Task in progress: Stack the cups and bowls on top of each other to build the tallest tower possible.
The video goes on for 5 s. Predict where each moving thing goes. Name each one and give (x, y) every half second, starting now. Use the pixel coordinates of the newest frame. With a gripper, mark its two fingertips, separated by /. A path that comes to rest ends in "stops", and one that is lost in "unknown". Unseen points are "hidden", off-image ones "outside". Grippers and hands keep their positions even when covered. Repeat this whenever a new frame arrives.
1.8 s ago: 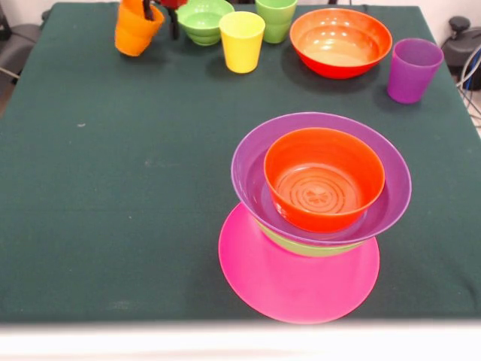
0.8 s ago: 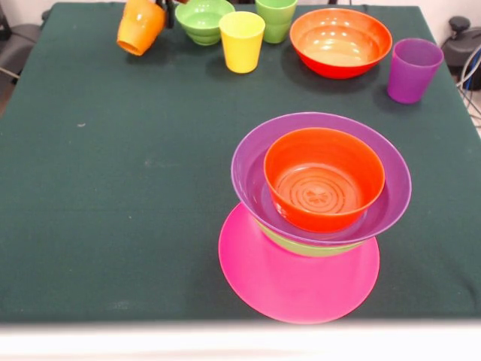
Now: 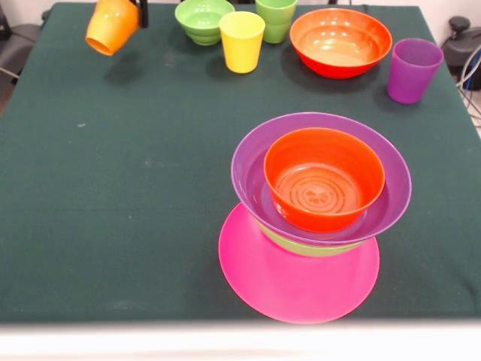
orange cup: (113, 24) (118, 22) (141, 21) (159, 30) (166, 32) (165, 33) (161, 37) (154, 43) (146, 52) (144, 54) (143, 44)
red gripper with black fingers: (133, 20)/(144, 27) (136, 18)/(148, 24) (158, 16)/(169, 21) (176, 24)/(187, 28) (184, 28)/(195, 33) (183, 30)/(194, 35) (178, 31)/(188, 36) (171, 36)/(182, 40) (165, 43)/(175, 49) (162, 46)/(174, 51) (161, 34)/(172, 40)

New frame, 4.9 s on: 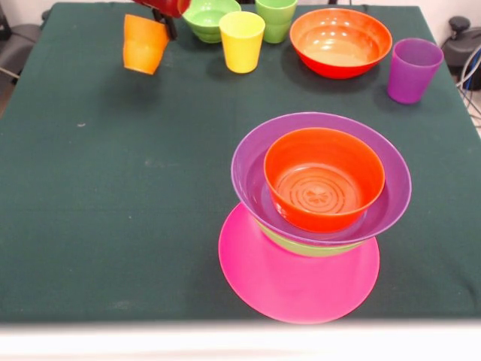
orange cup: (145, 44) (135, 46) (127, 51) (135, 62) (139, 65) (138, 65) (137, 65) (130, 67) (126, 63) (128, 57) (140, 62)
red gripper with black fingers: (162, 34)/(174, 39) (153, 37)/(164, 42) (147, 41)/(158, 47) (154, 53)/(165, 58) (159, 57)/(170, 63) (157, 56)/(168, 62) (156, 55)/(167, 60) (150, 58)/(161, 63) (145, 55)/(156, 60) (147, 49)/(159, 54) (159, 54)/(170, 58)

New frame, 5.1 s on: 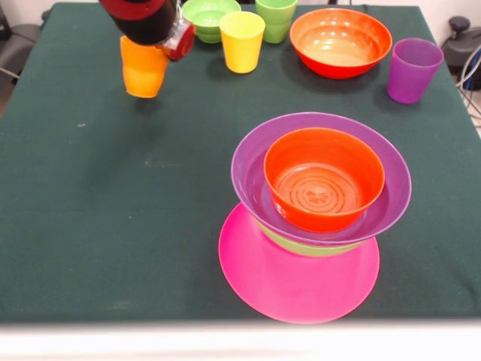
orange cup: (144, 65) (147, 67) (144, 72) (139, 75) (134, 76) (133, 80) (131, 78) (133, 76) (134, 65) (123, 43) (136, 25)
red gripper with black fingers: (162, 56)/(173, 60) (163, 61)/(175, 64) (154, 61)/(178, 69) (142, 60)/(172, 70) (130, 61)/(158, 75) (126, 73)/(151, 87) (141, 75)/(154, 89) (146, 72)/(159, 85) (149, 60)/(161, 74) (140, 34)/(153, 51) (157, 11)/(172, 30)

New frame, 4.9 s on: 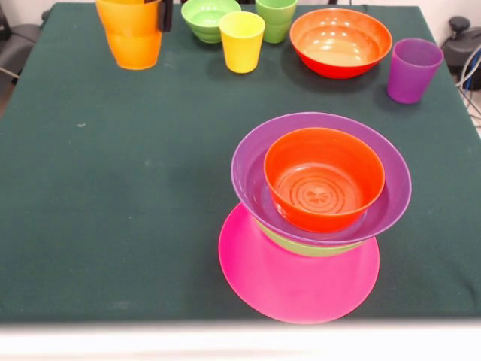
orange cup: (130, 26) (162, 22) (208, 26) (276, 43) (325, 70) (386, 110) (379, 123) (361, 131) (350, 138) (344, 156) (343, 161)
red gripper with black fingers: (150, 13)/(165, 32) (185, 4)/(203, 23) (236, 3)/(256, 22) (308, 23)/(329, 47) (355, 52)/(377, 77) (412, 99)/(434, 117) (401, 116)/(423, 132) (383, 126)/(404, 141) (373, 132)/(394, 149) (368, 148)/(389, 165) (365, 155)/(386, 171)

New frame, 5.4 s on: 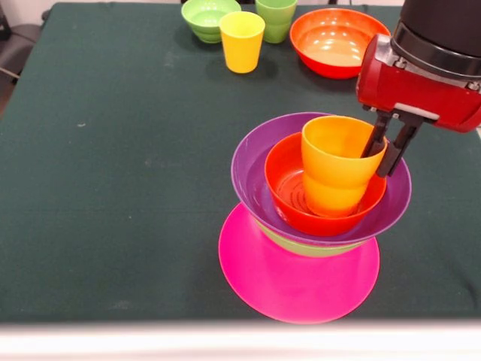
red gripper with black fingers: (363, 160)/(383, 176) (359, 153)/(392, 167) (337, 146)/(392, 165) (333, 140)/(389, 160) (347, 129)/(406, 149) (360, 101)/(424, 122) (351, 89)/(412, 107) (335, 89)/(387, 105) (344, 84)/(390, 97) (366, 75)/(409, 87) (377, 70)/(417, 82)

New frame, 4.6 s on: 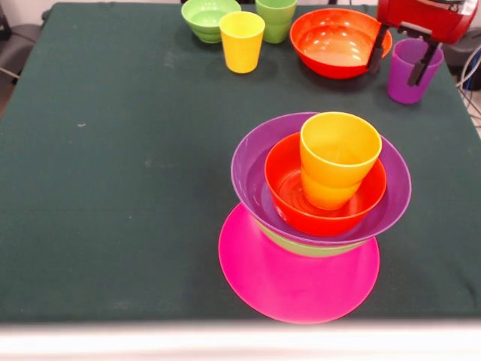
red gripper with black fingers: (371, 73)/(413, 85) (378, 69)/(418, 82) (385, 63)/(422, 77) (397, 52)/(435, 67) (420, 44)/(457, 58) (427, 45)/(463, 60) (421, 51)/(456, 66) (414, 52)/(448, 67) (412, 54)/(445, 68) (417, 60)/(445, 74) (425, 60)/(432, 77)

